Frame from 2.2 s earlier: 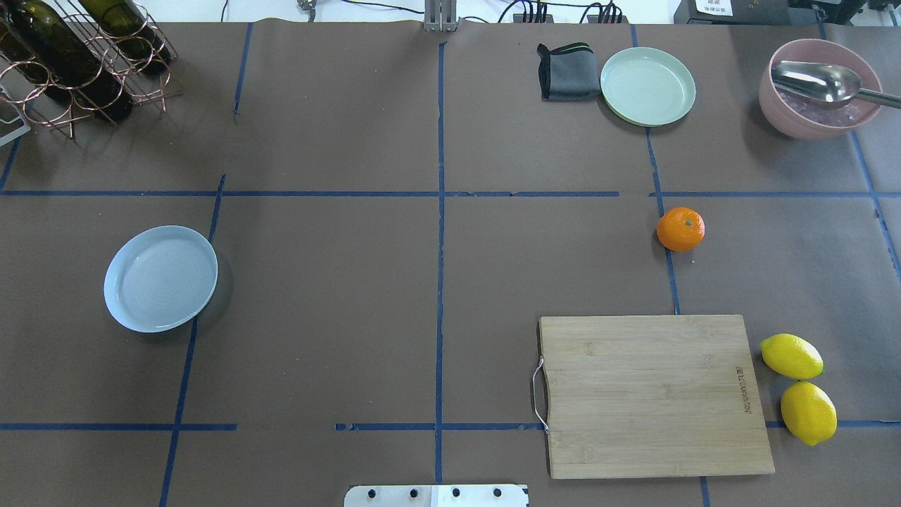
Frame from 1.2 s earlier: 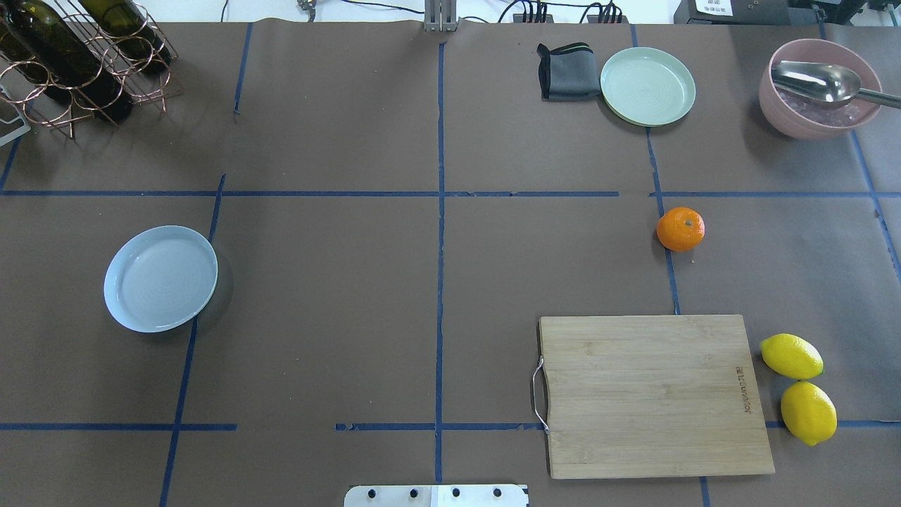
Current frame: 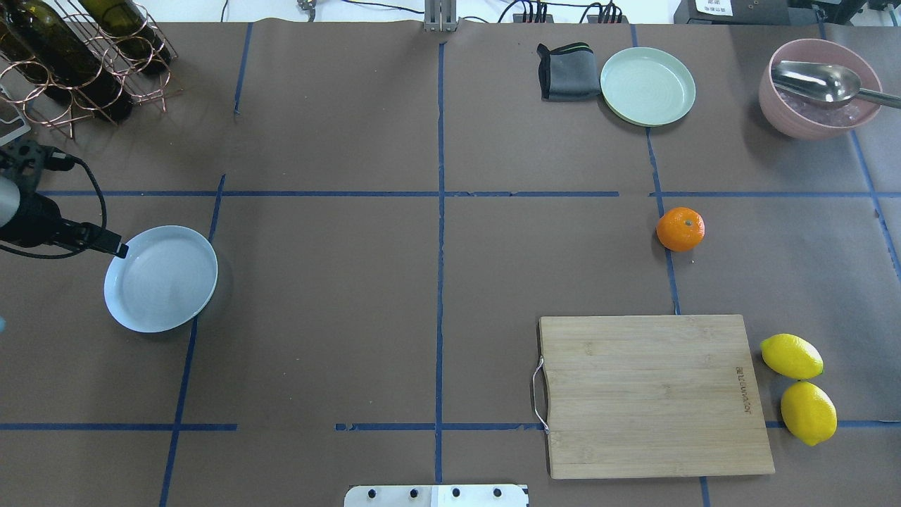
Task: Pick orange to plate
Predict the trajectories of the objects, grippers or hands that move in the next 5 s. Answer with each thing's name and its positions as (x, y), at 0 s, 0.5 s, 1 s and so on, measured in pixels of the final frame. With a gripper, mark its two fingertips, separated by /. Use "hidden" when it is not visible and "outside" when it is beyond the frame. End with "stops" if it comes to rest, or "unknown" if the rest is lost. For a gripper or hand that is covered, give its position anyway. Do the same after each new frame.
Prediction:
light blue plate: (160, 279) (160, 279) (160, 279) (164, 277) (197, 273) (303, 266) (409, 260) (448, 272) stops
robot's left gripper: (78, 246)/(123, 253) (93, 261)/(135, 267) (102, 267)/(128, 270) (105, 269)/(129, 272) (141, 261)/(142, 261) (278, 217)/(280, 216) (386, 253)/(387, 253) (396, 281)/(398, 281) (388, 264)/(409, 258) (374, 242)/(403, 232) (373, 242)/(402, 231)
robot's right gripper: outside outside outside outside outside outside outside outside (878, 197)/outside (743, 211)/(791, 210) (675, 210)/(723, 212)

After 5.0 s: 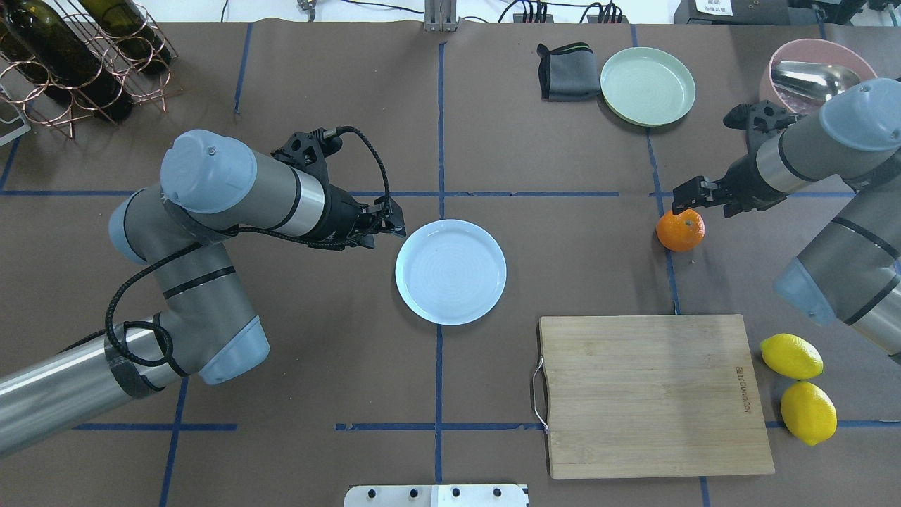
orange: (680, 230) (680, 230) (680, 230) (680, 230) (626, 231) (514, 240) (458, 257) (456, 261) stops
robot's left gripper: (373, 241)/(402, 231) (371, 242)/(400, 232) (367, 243)/(396, 233) (366, 244)/(394, 233) (367, 237)/(396, 227) (335, 205)/(364, 191) (322, 190)/(352, 175) (321, 190)/(352, 175) (319, 191)/(350, 176) (317, 192)/(347, 177) (296, 189)/(326, 176)
robot's right gripper: (674, 211)/(722, 213) (664, 222)/(711, 224) (651, 230)/(698, 230) (651, 230)/(696, 230) (624, 222)/(662, 224) (485, 234)/(524, 247) (436, 248)/(475, 261) (434, 255)/(473, 268) (429, 254)/(475, 269) (456, 248)/(505, 266) (601, 198)/(650, 224)

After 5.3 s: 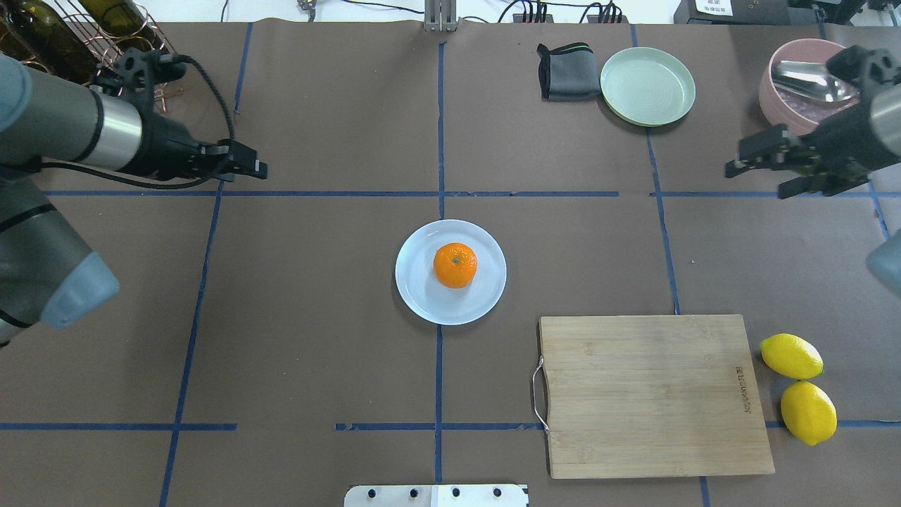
robot's left gripper: (233, 175)/(263, 172) (58, 151)/(87, 160) outside outside outside outside outside outside outside stops
robot's right gripper: (725, 174)/(773, 193) (880, 169)/outside outside outside outside outside outside outside outside outside outside

